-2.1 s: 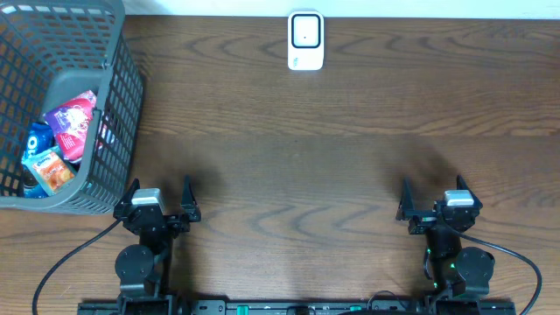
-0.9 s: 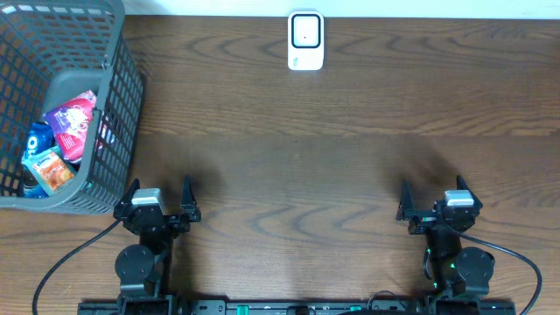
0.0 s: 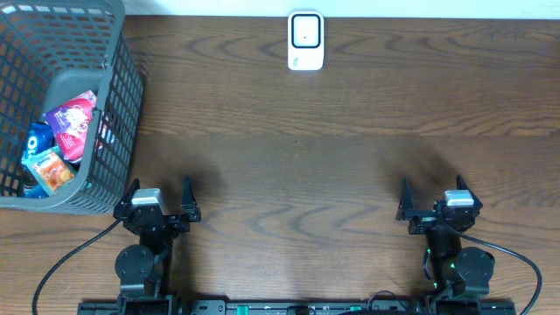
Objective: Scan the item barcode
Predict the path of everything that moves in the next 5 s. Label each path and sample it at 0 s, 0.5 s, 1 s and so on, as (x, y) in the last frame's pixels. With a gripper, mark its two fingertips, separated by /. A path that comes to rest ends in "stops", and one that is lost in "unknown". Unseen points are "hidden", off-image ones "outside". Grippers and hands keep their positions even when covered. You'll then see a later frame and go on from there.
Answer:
left gripper: (136, 179)/(187, 176) (145, 169)/(198, 177) (155, 158)/(210, 178) (176, 117)/(230, 153) (109, 65)/(187, 94) (17, 27)/(76, 46) (6, 49)/(43, 59) (31, 84)/(68, 79) (55, 103)/(93, 101) (57, 107)/(95, 106) (59, 112)/(97, 110)

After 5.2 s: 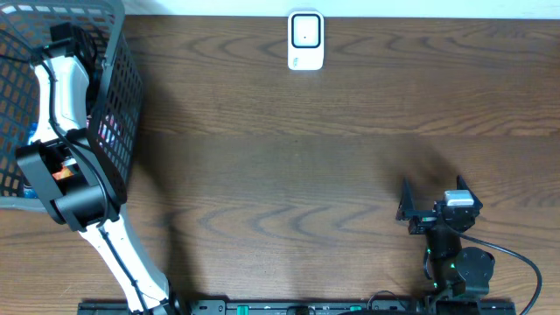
left gripper: (59, 114)/(98, 112) (59, 103)/(95, 101) (61, 116)/(96, 116) (69, 118)/(93, 118) (66, 110)/(91, 110) (35, 92)/(75, 86) (57, 101)/(97, 97) (56, 121)/(93, 117) (56, 124)/(93, 121) (57, 120)/(94, 116) (61, 120)/(97, 118)

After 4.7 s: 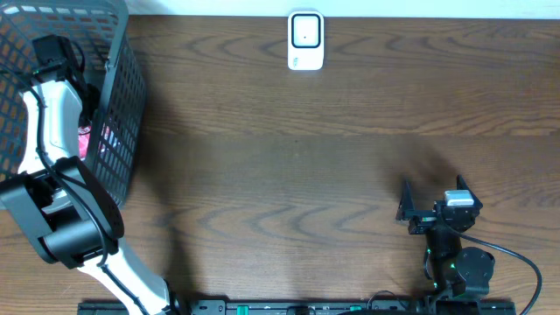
pink and purple packet: (81, 129) (81, 129) (74, 125) (73, 121) hidden (127, 39) (267, 83) (325, 132) (352, 154) (356, 155) (361, 155)
left gripper: (57, 117)/(95, 114) (63, 123)/(98, 121) (74, 119)/(88, 119) (68, 114)/(82, 114) (39, 70)/(54, 68) (112, 53)/(131, 53) (257, 85)/(270, 91) (324, 126)/(339, 133) (294, 137)/(315, 143) (159, 119)/(189, 121) (24, 101)/(63, 98)

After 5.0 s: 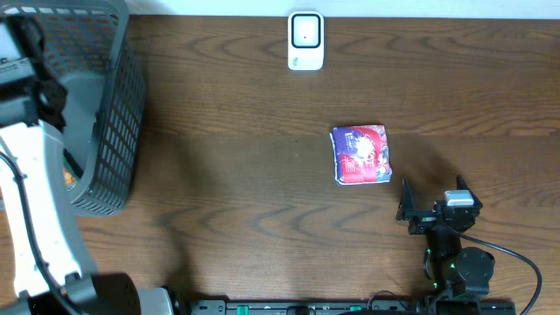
pink and purple packet: (361, 155) (361, 155) (361, 155) (361, 155) (361, 155) (361, 155) (361, 155) (361, 155) (361, 155) (366, 154) (372, 153)
small orange tissue pack: (55, 175) (55, 175) hidden hidden hidden hidden hidden hidden hidden hidden (335, 158)
left gripper: (24, 101)/(63, 98) (35, 133)/(69, 127) (50, 149)/(82, 142) (47, 162)/(76, 153) (47, 174)/(72, 164) (49, 174)/(69, 164) (42, 116)/(66, 110) (156, 115)/(180, 112) (270, 114)/(294, 114) (301, 139)/(324, 138) (323, 156)/(346, 154)

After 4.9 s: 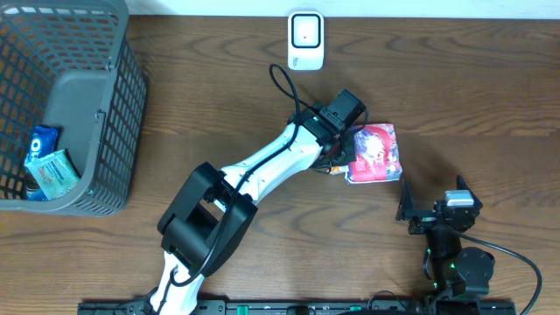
pink and purple packet: (371, 153) (377, 152) (383, 150) stops
small orange tissue pack: (337, 160) (326, 148) (315, 135) (310, 130) stops
left gripper: (326, 158)/(348, 157) (314, 147)/(338, 145) (303, 135)/(329, 133) (266, 104)/(300, 104) (120, 100)/(158, 101) (3, 129)/(38, 125) (22, 149)/(57, 141) (42, 168)/(77, 157) (41, 173)/(73, 162) (45, 173)/(68, 166) (45, 140)/(64, 134)

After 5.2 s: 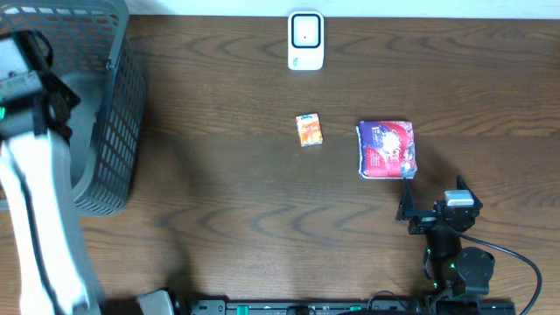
small orange tissue pack: (309, 129) (309, 129) (309, 129) (309, 129) (327, 137) (341, 141) stops
teal wipes packet: hidden (156, 51) (209, 81) (263, 111) (303, 131) (317, 136) stops
left gripper: (44, 118)/(63, 112) (140, 66)/(162, 60) (197, 90)/(218, 86) (253, 114)/(273, 113) (295, 133)/(315, 133) (299, 123)/(324, 124) (212, 117)/(241, 117) (76, 124)/(108, 121) (31, 135)/(65, 130) (42, 145)/(77, 138) (42, 152)/(79, 144)

